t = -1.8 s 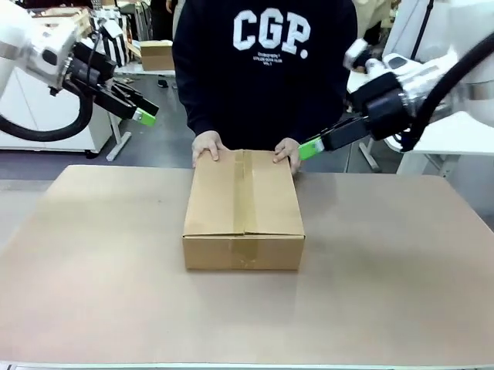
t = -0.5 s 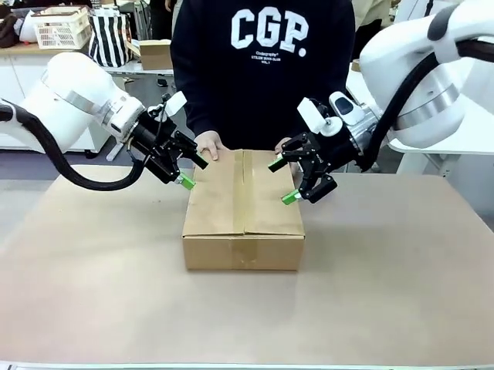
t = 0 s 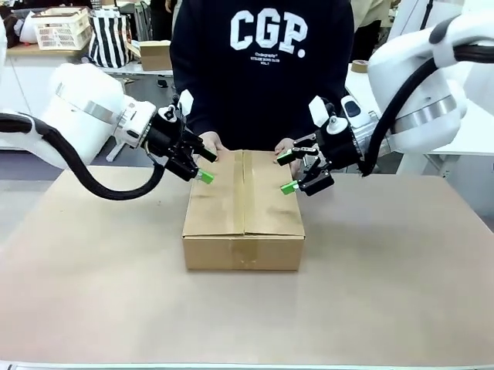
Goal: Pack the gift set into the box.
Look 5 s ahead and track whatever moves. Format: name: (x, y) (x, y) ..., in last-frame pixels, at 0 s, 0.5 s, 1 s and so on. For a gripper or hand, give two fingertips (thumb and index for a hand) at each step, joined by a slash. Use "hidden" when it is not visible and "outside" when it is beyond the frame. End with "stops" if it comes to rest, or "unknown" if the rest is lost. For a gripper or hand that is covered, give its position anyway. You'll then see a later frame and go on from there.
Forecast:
brown packing tape roll: (360, 66) (360, 66) (360, 66) (360, 66) (360, 66) (360, 66) (360, 66) (360, 66) (360, 66) (373, 53) (350, 45)
hand on the left: (228, 150)/(216, 160) (229, 150)/(217, 160) (229, 150)/(216, 160) (229, 150)/(216, 160) (229, 150)/(216, 160) (228, 150)/(216, 160) outside outside outside outside (344, 23)/(350, 29)
hand on the right: (276, 152)/(274, 162) (277, 152)/(275, 162) (277, 152)/(274, 162) (277, 152)/(274, 162) (277, 152)/(274, 163) (287, 138)/(285, 148) (313, 103)/(314, 111) (340, 68)/(342, 74) (358, 64)/(362, 64) (368, 53)/(376, 57) (350, 36)/(348, 47)
robot's left gripper: (213, 181)/(217, 160) (225, 195)/(227, 172) (221, 206)/(224, 184) stops
robot's right gripper: (279, 165)/(282, 190) (274, 174)/(277, 198) (264, 183)/(268, 207) stops

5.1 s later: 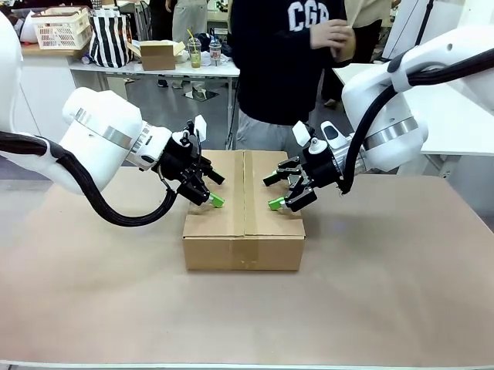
brown packing tape roll: (340, 45) (292, 49) (290, 69) (272, 82) (266, 83) (263, 87) (266, 90) (265, 91) (266, 95) stops
hand on the left: (344, 23)/(350, 29) (286, 28)/(292, 30) (286, 37)/(289, 43) (272, 54)/(273, 59) (262, 55)/(266, 60) (260, 59)/(263, 64) (259, 61)/(263, 66) (255, 61)/(260, 68) (256, 71)/(260, 77) stops
hand on the right: (342, 35)/(337, 46) (294, 30)/(298, 42) (293, 50)/(298, 59) (277, 65)/(279, 69) (269, 66)/(272, 69) (266, 68)/(267, 72) (267, 70)/(270, 73) (266, 72)/(268, 75) (266, 76)/(266, 80) stops

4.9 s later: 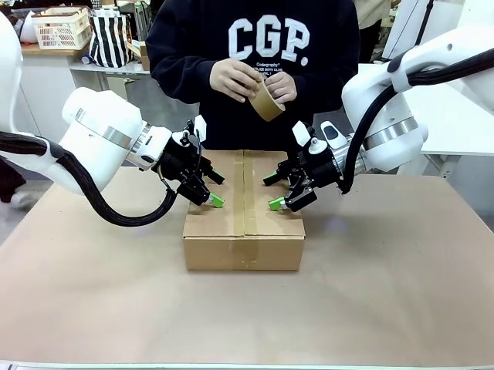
brown packing tape roll: (266, 98) (268, 98) (267, 95) (266, 96) (266, 99) (267, 104) (269, 105) (273, 105) (272, 106) (270, 99) (270, 93)
hand on the left: (259, 74)/(262, 80) (258, 72)/(261, 78) (258, 70)/(261, 76) (255, 69)/(258, 76) (253, 73)/(255, 81) (250, 80)/(249, 85) (247, 82)/(246, 86) (243, 83)/(241, 87) (244, 84)/(245, 86) (241, 78)/(245, 85) (241, 72)/(245, 81)
hand on the right: (265, 78)/(266, 82) (266, 78)/(267, 82) (265, 76)/(267, 80) (264, 76)/(265, 82) (263, 80)/(264, 86) (264, 82)/(263, 91) (264, 81)/(265, 92) (261, 82)/(269, 93) (259, 82)/(271, 93) (264, 74)/(272, 86) (267, 70)/(273, 80)

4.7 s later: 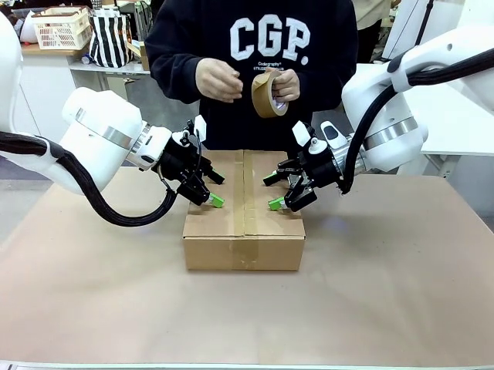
brown packing tape roll: (270, 95) (270, 91) (270, 88) (271, 82) (272, 79) (270, 80) (269, 83) (274, 89) (266, 102) (255, 112) (246, 129)
hand on the left: (238, 74)/(242, 85) (244, 70)/(247, 79) (250, 67)/(252, 73) (254, 61)/(257, 66) (255, 59)/(259, 68) (253, 59)/(256, 67) (253, 60)/(255, 65) (253, 55)/(255, 61) (253, 58)/(253, 65) (254, 82)/(253, 90) (256, 134)/(248, 146)
hand on the right: (266, 70)/(273, 82) (268, 69)/(273, 79) (270, 68)/(273, 76) (272, 66)/(274, 72) (273, 63)/(276, 70) (272, 65)/(275, 72) (271, 67)/(274, 74) (275, 72)/(279, 79) (268, 77)/(273, 88) (256, 83)/(264, 99) (247, 102)/(257, 119)

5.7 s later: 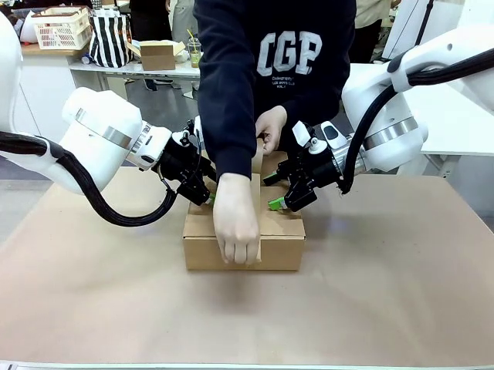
brown packing tape roll: (248, 156) (247, 160) (249, 160) (247, 159) (245, 157) (244, 134) (242, 122) (242, 127) (242, 138) (242, 147) (244, 150)
hand on the left: (257, 251)/(252, 263) (252, 262)/(246, 276) (252, 261)/(245, 271) (263, 257)/(249, 277) (273, 241)/(252, 257) (273, 239)/(258, 260) (273, 238)/(258, 265) (274, 238)/(257, 267) (273, 237)/(255, 265) (267, 228)/(251, 253) (257, 188)/(249, 203)
hand on the right: (254, 136)/(264, 152) (252, 141)/(264, 156) (254, 141)/(265, 157) (254, 138)/(262, 157) (252, 136)/(260, 155) (246, 118)/(257, 134) (242, 105)/(254, 121) (243, 113)/(255, 126) (243, 124)/(251, 136) (244, 133)/(251, 147) (246, 137)/(253, 149)

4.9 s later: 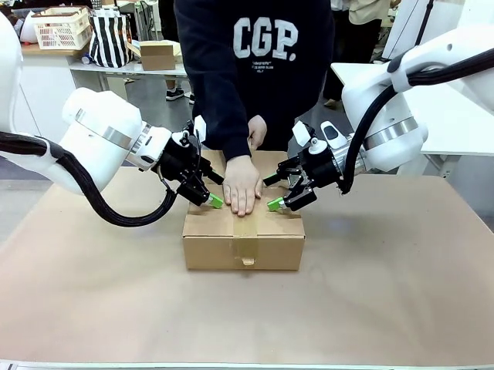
brown packing tape roll: (244, 150) (245, 150) (246, 150) hidden hidden (249, 153) (251, 154) (253, 154) (255, 155) (265, 155) (271, 154)
hand on the left: (259, 197)/(249, 213) (252, 153)/(249, 166) (264, 152)/(276, 156) (260, 163)/(274, 158) (261, 161)/(273, 156) (270, 154)/(282, 153) (274, 147)/(285, 148) (271, 142)/(281, 144) (268, 137)/(278, 140) (256, 151)/(262, 157) (251, 154)/(257, 161)
hand on the right: (246, 136)/(252, 149) (245, 138)/(253, 149) (246, 136)/(255, 150) (248, 139)/(258, 150) (249, 139)/(259, 150) (249, 140)/(258, 151) (249, 142)/(257, 151) (249, 143)/(257, 151) (249, 144)/(258, 150) (261, 147)/(269, 151) (267, 145)/(275, 150)

